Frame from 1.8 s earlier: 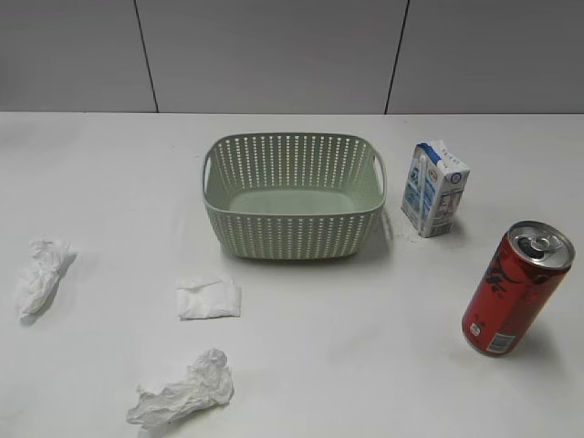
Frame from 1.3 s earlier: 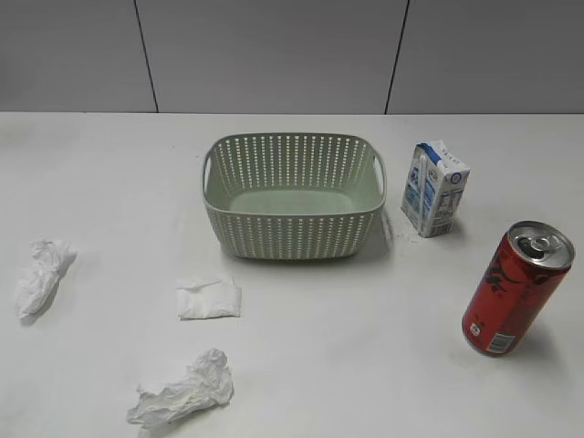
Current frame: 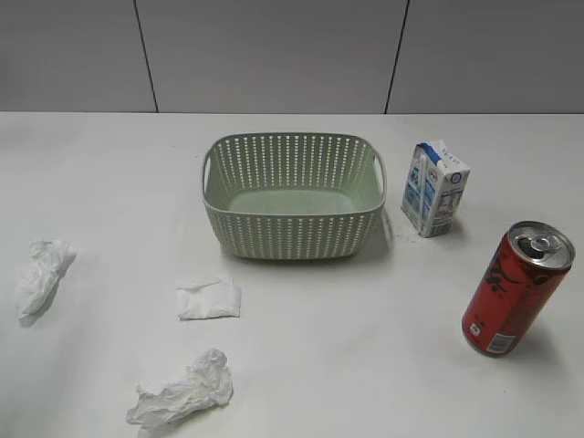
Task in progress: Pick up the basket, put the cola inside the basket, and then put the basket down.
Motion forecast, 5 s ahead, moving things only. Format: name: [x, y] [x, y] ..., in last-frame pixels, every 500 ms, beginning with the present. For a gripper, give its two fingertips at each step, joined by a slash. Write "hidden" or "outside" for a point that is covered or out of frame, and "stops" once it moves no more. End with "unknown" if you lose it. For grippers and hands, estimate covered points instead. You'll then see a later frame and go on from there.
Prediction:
green plastic basket: [294, 195] [294, 195] [294, 195] [294, 195] [294, 195] [294, 195] [296, 192] [299, 188] [300, 187] [300, 224] [297, 243]
robot's left gripper: outside [42, 63]/[100, 70] [163, 129]/[214, 138] [190, 172]/[238, 177] [192, 199]/[229, 201] [198, 201]/[224, 201] [214, 200]/[214, 200] [227, 185]/[227, 185] [211, 186]/[211, 186] [204, 230]/[204, 230] [218, 236]/[218, 236]
robot's right gripper: outside outside outside outside outside outside outside outside outside outside [575, 242]/outside

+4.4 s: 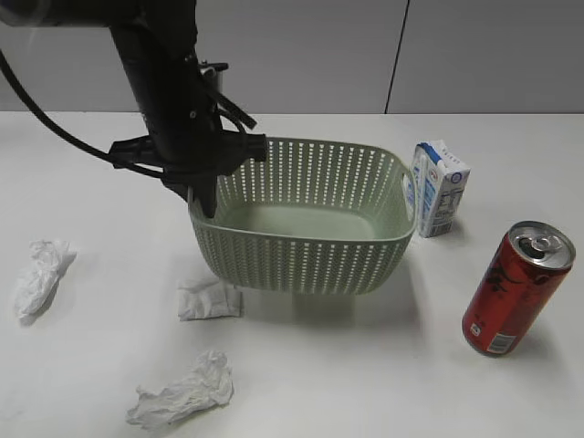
green plastic basket: [302, 215] [296, 244] [301, 240] [306, 236] [310, 232] [312, 227] [311, 225] [310, 224] [310, 224] [307, 231] [308, 233]
red cola can: [516, 288] [516, 288] [516, 288] [516, 288] [515, 290] [524, 268] [501, 140] [412, 144] [366, 205] [361, 218] [361, 216]
robot's left gripper: [209, 212]/[209, 212] [210, 239]/[210, 239] [220, 234]/[220, 234] [221, 234]/[221, 234] [222, 232]/[222, 232] [226, 227]/[226, 227] [225, 224]/[225, 224] [224, 224]/[224, 224] [224, 224]/[224, 224] [221, 228]/[221, 228] [222, 231]/[222, 231]
robot's right gripper: outside outside [507, 246]/[575, 233] [497, 246]/[564, 237] [495, 281]/[556, 272] [504, 274]/[555, 267] [522, 82]/[576, 77] [360, 132]/[406, 119] [343, 197]/[383, 180] [338, 170]/[391, 146] [478, 83]/[536, 73]

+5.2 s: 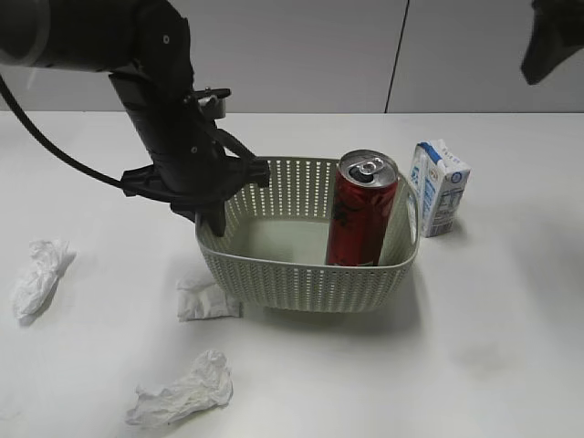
green plastic basket: [308, 234] [290, 213] [269, 199] [270, 203] stops
red cola can: [361, 215] [341, 195] [318, 183] stops
robot's left gripper: [222, 231]/[222, 231] [209, 214]/[209, 214] [194, 204]/[194, 204] [182, 207]/[214, 202] [137, 162]/[189, 154] [14, 72]/[73, 79] outside/[0, 89] outside outside outside outside
robot's right gripper: [537, 80]/outside outside outside outside stops

